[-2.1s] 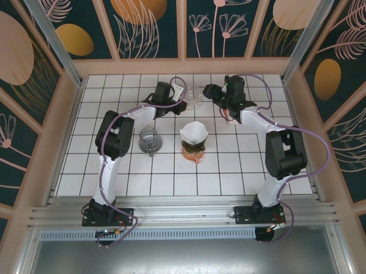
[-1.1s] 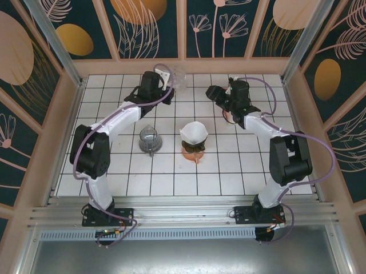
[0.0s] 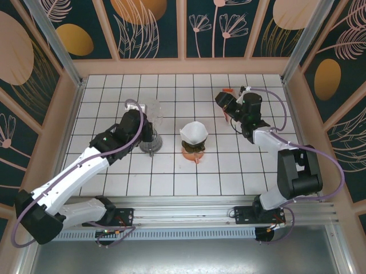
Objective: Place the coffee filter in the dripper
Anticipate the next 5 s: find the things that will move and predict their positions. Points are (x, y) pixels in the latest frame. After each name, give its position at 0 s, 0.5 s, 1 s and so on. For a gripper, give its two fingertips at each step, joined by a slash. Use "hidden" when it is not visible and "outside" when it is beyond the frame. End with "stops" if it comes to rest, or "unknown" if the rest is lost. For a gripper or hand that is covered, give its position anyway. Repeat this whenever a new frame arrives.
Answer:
clear glass dripper: (150, 112) (149, 118) (147, 125) (147, 127) (148, 126) stops
robot's left gripper: (146, 125)/(148, 125) (143, 142)/(145, 142) (143, 140)/(145, 140) (144, 141)/(145, 141) (145, 142)/(147, 141) (144, 142)/(151, 141) (146, 140)/(155, 140) (149, 140)/(159, 139) (146, 138)/(161, 136) (146, 135)/(162, 132) (135, 118)/(157, 115)
robot's right gripper: (217, 96)/(224, 102) (219, 96)/(225, 102) (220, 95)/(226, 101) (220, 96)/(227, 102) (221, 97)/(227, 103) (221, 97)/(227, 103) (221, 98)/(227, 104) (222, 98)/(228, 105) (222, 98)/(229, 104) (223, 98)/(229, 104) (225, 97)/(232, 104)

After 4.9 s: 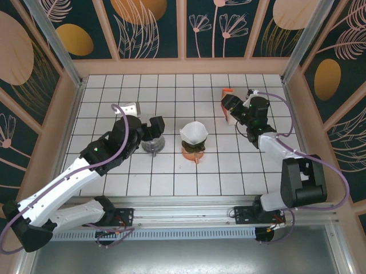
white paper coffee filter: (233, 104) (233, 104) (233, 104) (233, 104) (233, 104) (232, 104) (234, 103) (235, 106) (213, 95) (174, 99) (158, 109)
robot's left gripper: (137, 122)/(159, 119) (133, 113)/(157, 110) (136, 121)/(158, 120) (135, 122)/(157, 121) (135, 123)/(157, 122) (134, 123)/(157, 122) (135, 123)/(157, 122) (134, 123)/(157, 122) (130, 121)/(153, 119) (115, 122)/(138, 117) (108, 124)/(130, 118)
robot's right gripper: (224, 98)/(230, 104) (231, 97)/(238, 104) (229, 92)/(235, 97) (228, 94)/(233, 98) (228, 98)/(232, 102) (228, 102)/(231, 104) (231, 101)/(232, 101) (240, 99)/(240, 99) (226, 89)/(226, 89) (175, 93)/(175, 93) (153, 104)/(153, 104)

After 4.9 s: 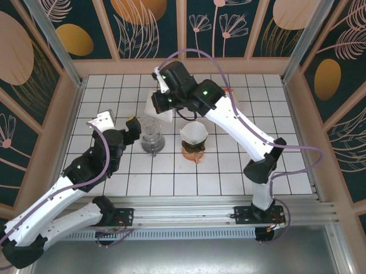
white paper coffee filter: (158, 107) (157, 116) (155, 119) (153, 121) (151, 123) (151, 123) (150, 123) stops
robot's left gripper: (109, 124)/(132, 118) (107, 124)/(129, 118) (107, 125)/(130, 118) (108, 125)/(130, 118) (108, 125)/(131, 118) (108, 125)/(131, 118) (109, 125)/(132, 119) (120, 129)/(140, 123) (125, 131)/(139, 123) (125, 133)/(139, 125) (126, 138)/(140, 131)
robot's right gripper: (155, 101)/(156, 101) (152, 111)/(152, 110) (148, 119)/(148, 118) (142, 123)/(143, 122) (139, 130)/(144, 128) (136, 123)/(144, 118) (145, 113)/(156, 108) (161, 111)/(172, 108) (159, 110)/(168, 106) (156, 114)/(165, 111) (156, 118)/(165, 115)

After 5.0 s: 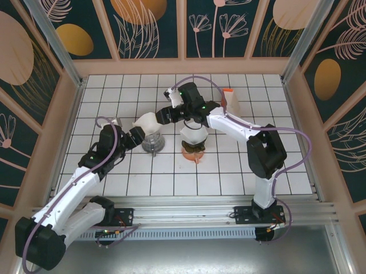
robot's left gripper: (126, 138)/(140, 131) (126, 140)/(141, 132) (126, 140)/(141, 132) (126, 140)/(141, 132) (123, 135)/(138, 127) (123, 130)/(136, 122) (126, 132)/(138, 125) (126, 136)/(138, 128) stops
robot's right gripper: (156, 118)/(165, 115) (156, 122)/(165, 119) (156, 120)/(166, 117) (155, 127)/(165, 122) (156, 127)/(167, 122) (156, 127)/(167, 122) (156, 127)/(167, 122) (157, 127)/(167, 122) (155, 121)/(165, 116) stops

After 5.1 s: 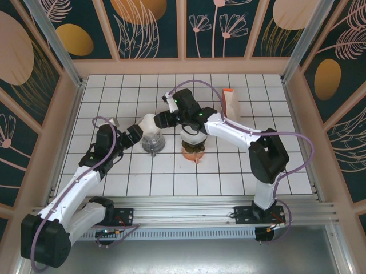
robot's left gripper: (125, 138)/(138, 129) (125, 137)/(138, 128) (118, 125)/(134, 116) (126, 124)/(144, 120) (123, 126)/(141, 122) (121, 124)/(138, 119) (121, 129)/(138, 124) stops

